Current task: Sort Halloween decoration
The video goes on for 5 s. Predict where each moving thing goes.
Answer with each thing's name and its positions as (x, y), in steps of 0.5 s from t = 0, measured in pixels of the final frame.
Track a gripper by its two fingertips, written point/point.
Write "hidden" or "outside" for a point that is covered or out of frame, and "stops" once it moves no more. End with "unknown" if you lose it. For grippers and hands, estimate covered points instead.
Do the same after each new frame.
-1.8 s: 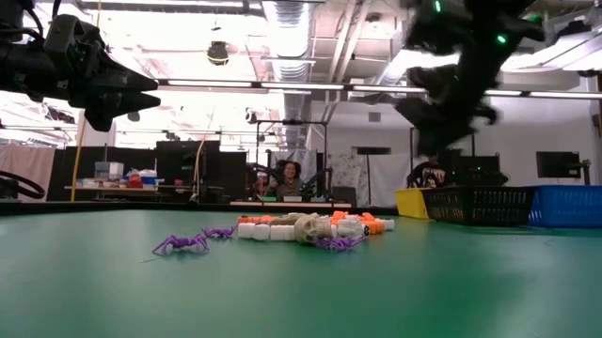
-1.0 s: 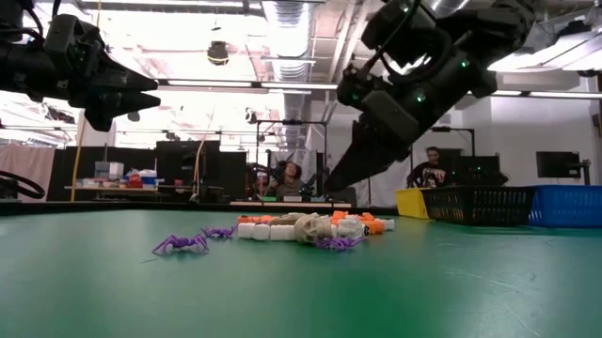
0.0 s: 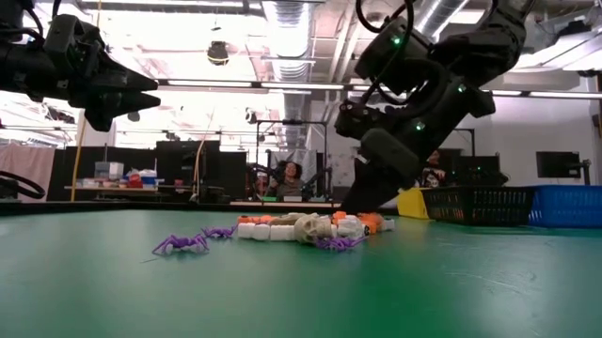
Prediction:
small orange toy: (348, 218) (336, 155) (446, 157) hidden hidden hidden hidden hidden hidden hidden hidden
robot's right gripper: (338, 228)/(339, 227) (336, 154)/(337, 155) (436, 155)/(440, 154) (448, 159)/(453, 158) (368, 145)/(372, 147) (319, 190)/(328, 199) (269, 142)/(273, 151) (231, 166)/(232, 175) (206, 156)/(205, 167) (206, 168)/(205, 179) (178, 98)/(180, 118)

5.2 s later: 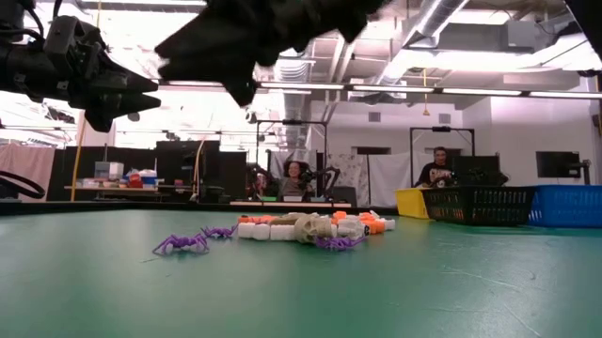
robot's right gripper: (163, 47)/(166, 71) outside outside (394, 24)/(382, 40) outside outside/(351, 26) (357, 148)/(346, 166) (348, 181)/(344, 190) (370, 198)/(367, 202) (363, 194)/(362, 197) (341, 219)/(344, 218)

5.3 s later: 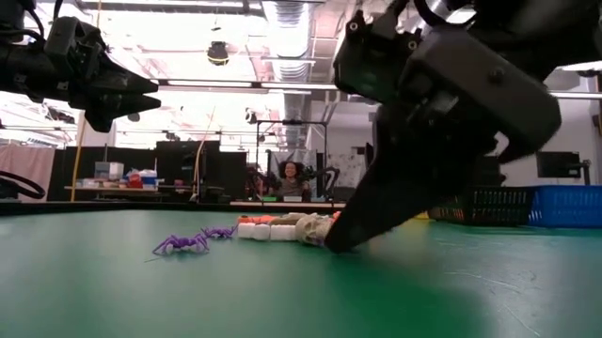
purple toy spider: hidden hidden (380, 229) (402, 147) (422, 130) hidden hidden hidden hidden hidden hidden
robot's right gripper: (331, 243)/(335, 240) (339, 253)/(342, 252) (361, 231)/(361, 231) (400, 124)/(400, 124) (425, 115)/(426, 115) (413, 162)/(416, 161) (398, 171)/(409, 168) (292, 70)/(293, 84) (236, 128)/(244, 138) (204, 51)/(213, 68) (180, 60)/(191, 78)

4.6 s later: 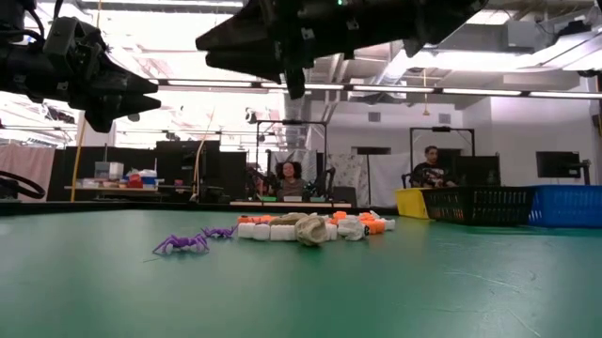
purple toy spider: (219, 232) (219, 232) (219, 232) (219, 232) (219, 232) (216, 228) (211, 223) (255, 202) (372, 156) (424, 144) hidden
robot's right gripper: (201, 43)/(210, 60) (166, 61)/(178, 79) (149, 89)/(169, 103) (178, 179)/(194, 176) (200, 205)/(214, 200) (204, 243)/(219, 233) (212, 244)/(219, 240) (207, 168)/(208, 168) (380, 137)/(381, 136) (427, 162)/(429, 162) (419, 187)/(429, 185)

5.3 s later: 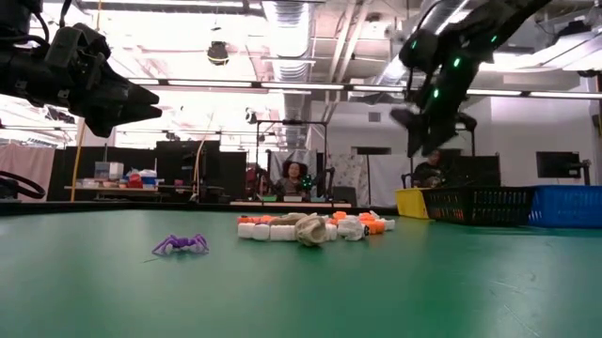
purple toy spider: hidden hidden hidden hidden hidden hidden (262, 219) (268, 191) (320, 157) (379, 184) (391, 205)
small white toy: hidden hidden hidden hidden hidden hidden hidden (310, 193) (347, 159) (407, 186) (418, 207)
robot's right gripper: (408, 157)/(422, 157) (360, 107)/(368, 116) (257, 115)/(263, 127) (258, 184)/(265, 186) (264, 213)/(270, 211) (274, 235)/(280, 230) (278, 234)/(279, 233) (278, 209)/(278, 209) (325, 155)/(325, 155) (384, 184)/(384, 184) (403, 218)/(404, 218)

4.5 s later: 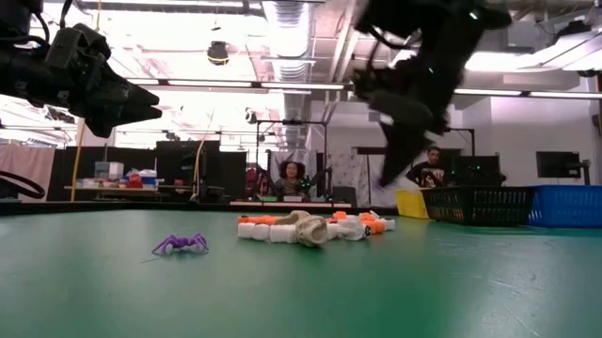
purple toy spider: (379, 184) (391, 205) (400, 223) hidden hidden hidden (387, 217) (402, 200) (421, 179) (422, 173) (420, 172)
small white toy: (407, 186) (418, 207) (427, 224) stops
robot's right gripper: (384, 184)/(384, 184) (403, 218)/(404, 218) (404, 224)/(408, 223) (397, 225)/(400, 223) (390, 224)/(396, 221) (386, 235)/(390, 234) (387, 229)/(388, 229) (395, 156)/(396, 156) (430, 165)/(432, 164) (423, 174)/(437, 172) (420, 164)/(432, 163)

